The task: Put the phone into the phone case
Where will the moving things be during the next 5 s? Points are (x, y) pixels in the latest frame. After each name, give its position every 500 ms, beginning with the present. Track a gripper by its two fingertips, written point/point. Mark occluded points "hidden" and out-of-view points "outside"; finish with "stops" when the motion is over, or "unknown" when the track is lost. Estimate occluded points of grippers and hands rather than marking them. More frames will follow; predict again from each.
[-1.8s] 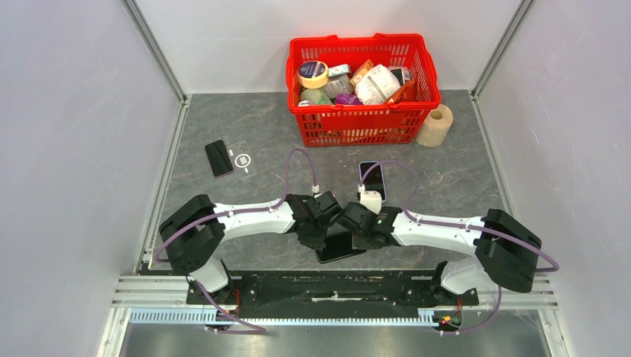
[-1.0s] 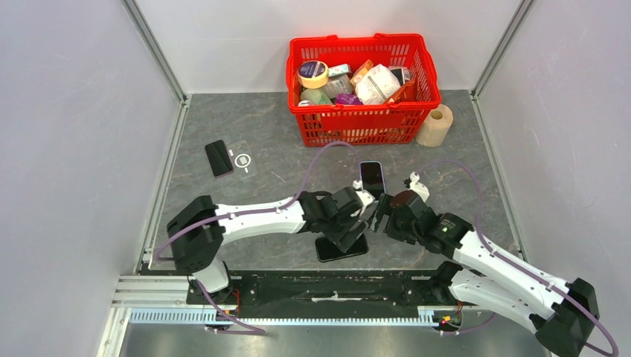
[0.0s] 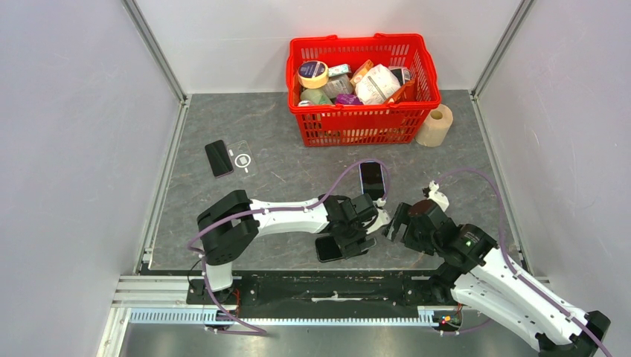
black phone: (342, 247) (342, 247) (341, 249) (341, 249) (341, 248) (340, 242) (331, 217) (333, 214) (335, 211) (335, 209) (337, 205)
robot's left gripper: (342, 231)/(352, 255) (343, 232)/(353, 256) (345, 233)/(354, 257) (346, 232)/(356, 256) (346, 234)/(356, 258) (344, 227)/(357, 242) (323, 205)/(343, 207) (326, 203)/(346, 202) (329, 202)/(348, 201) stops
robot's right gripper: (384, 232)/(409, 241) (384, 233)/(409, 242) (385, 233)/(410, 242) (386, 232)/(411, 242) (389, 234)/(414, 243) (378, 228)/(403, 236) (354, 235)/(376, 240) (336, 236)/(354, 241) (337, 228)/(347, 232) (340, 228)/(341, 228) (339, 222)/(347, 227)

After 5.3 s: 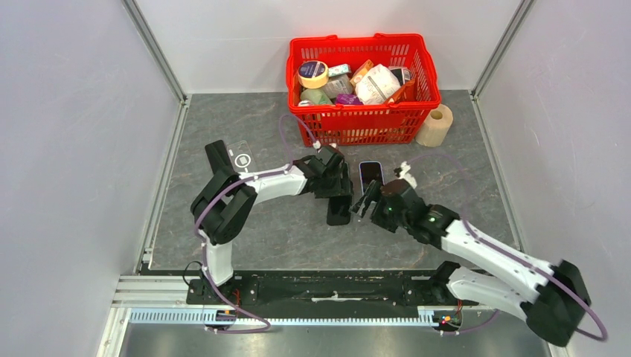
black phone: (339, 203) (341, 196) (343, 189) stops
clear phone case with white ring: (242, 160) (242, 160) (242, 160) (242, 160) hidden hidden (252, 163) (270, 172) (288, 181) (306, 207) (301, 222)
robot's left gripper: (332, 195)/(351, 193) (333, 182)/(353, 179) (333, 180)/(353, 178) (331, 180)/(354, 179) (289, 169)/(303, 165) (236, 173)/(243, 168) (236, 179)/(241, 176) (243, 177)/(243, 177) (273, 193)/(273, 193) (292, 224)/(292, 224) (287, 241)/(287, 241)
robot's right gripper: (352, 209)/(372, 219) (383, 207)/(406, 217) (386, 209)/(412, 219) (385, 211)/(411, 221) (379, 211)/(405, 219) (367, 211)/(393, 217) stops

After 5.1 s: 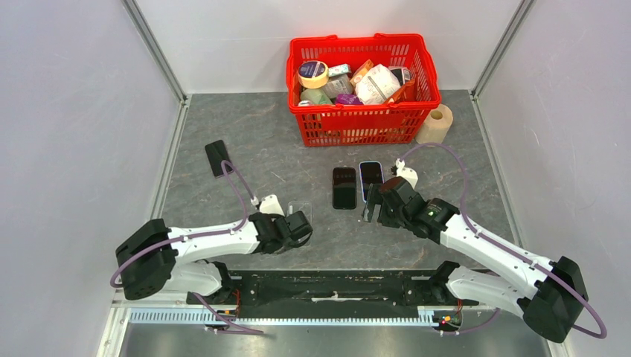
purple-edged phone: (219, 158) (219, 158) (219, 158) (219, 158) (219, 158) (220, 158) (223, 161) (239, 172) (259, 191) (265, 206) (267, 212)
robot's left gripper: (286, 242)/(288, 241) (272, 218)/(293, 207) (241, 171)/(260, 157) (216, 166)/(236, 154) (213, 170)/(234, 160) (211, 173)/(232, 164) (215, 171)/(232, 163) (238, 188)/(254, 177) (259, 208)/(275, 197) (263, 223)/(278, 213) (263, 229)/(277, 219)
robot's right gripper: (364, 213)/(391, 217) (363, 212)/(390, 216) (362, 212)/(388, 216) (360, 215)/(386, 217) (359, 216)/(385, 218) (358, 217)/(384, 218) (358, 217)/(384, 218) (353, 216)/(379, 217) (324, 200)/(347, 203) (288, 189)/(307, 191) (267, 203)/(283, 203)

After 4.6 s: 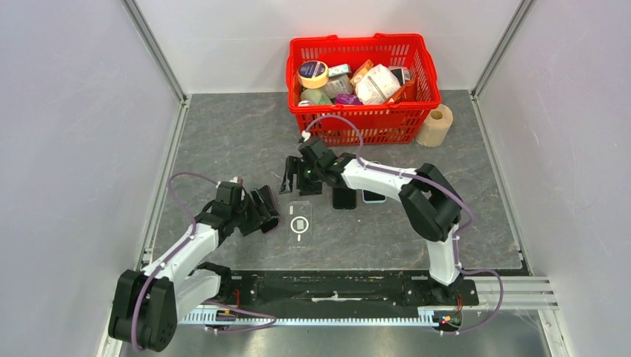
purple-edged phone: (266, 209) (267, 213) (268, 213) (291, 207) (322, 199) (336, 204) (334, 209) (322, 215) (309, 220) stops
robot's left gripper: (262, 225)/(277, 215) (263, 229)/(278, 219) (263, 229)/(278, 218) (275, 214)/(289, 207) (279, 215)/(288, 212) (285, 224)/(293, 223) (295, 232)/(297, 232) (282, 225)/(288, 224) (284, 223)/(287, 222) (292, 220)/(293, 219) (292, 220)/(293, 220)
robot's right gripper: (282, 191)/(300, 193) (267, 205)/(281, 204) (271, 208)/(271, 208) (285, 199)/(285, 199) (324, 193)/(324, 193) (341, 199)/(341, 199) (338, 203)/(338, 203) (319, 217)/(319, 217) (310, 215)/(310, 215) stops

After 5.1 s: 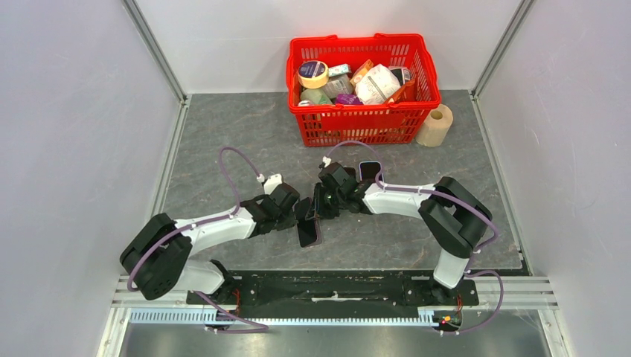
clear phone case with white ring: (309, 224) (313, 225) (317, 225) (317, 225) (317, 225) (317, 225) (317, 225) (317, 225) (317, 225) (324, 232) (330, 251)
purple-edged phone: (307, 222) (313, 224) (317, 225) (317, 225) (317, 225) (317, 225) (317, 225) (317, 225) (317, 225) (324, 232) (330, 251)
robot's left gripper: (292, 220)/(293, 220) (294, 220)/(296, 220) (296, 227)/(297, 227) (299, 229)/(300, 229) (302, 230)/(303, 230) (303, 231)/(303, 230) (303, 231)/(303, 230) (303, 230)/(303, 230) (298, 215)/(300, 214) (320, 212)/(322, 212) (329, 229)/(335, 230)
robot's right gripper: (308, 217)/(311, 218) (311, 219)/(325, 220) (317, 222)/(334, 222) (324, 236)/(330, 235) (322, 238)/(327, 238) (327, 239)/(334, 238) (328, 239)/(328, 239) (327, 241)/(327, 241) (325, 232)/(332, 231) (352, 225)/(359, 225) (358, 235)/(369, 235)

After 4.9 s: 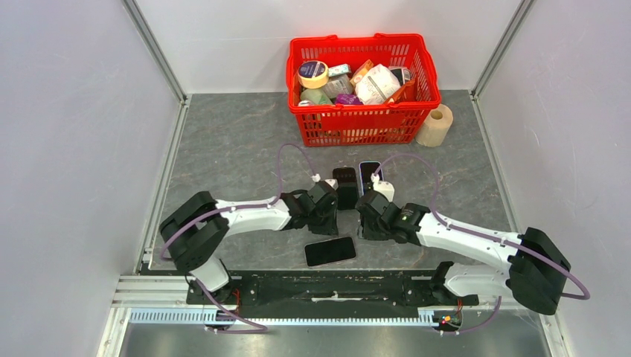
robot's left gripper: (332, 232)/(337, 233) (306, 239)/(313, 240) (303, 253)/(311, 253) (304, 253)/(312, 253) stops
robot's right gripper: (359, 232)/(369, 233) (347, 251)/(359, 249) (342, 253)/(355, 250) (343, 252)/(356, 250) (357, 251)/(364, 251) (358, 254)/(358, 254) (358, 255)/(358, 255) (351, 253)/(351, 253) (335, 249)/(335, 249) (356, 244)/(371, 244) (351, 248)/(363, 248)

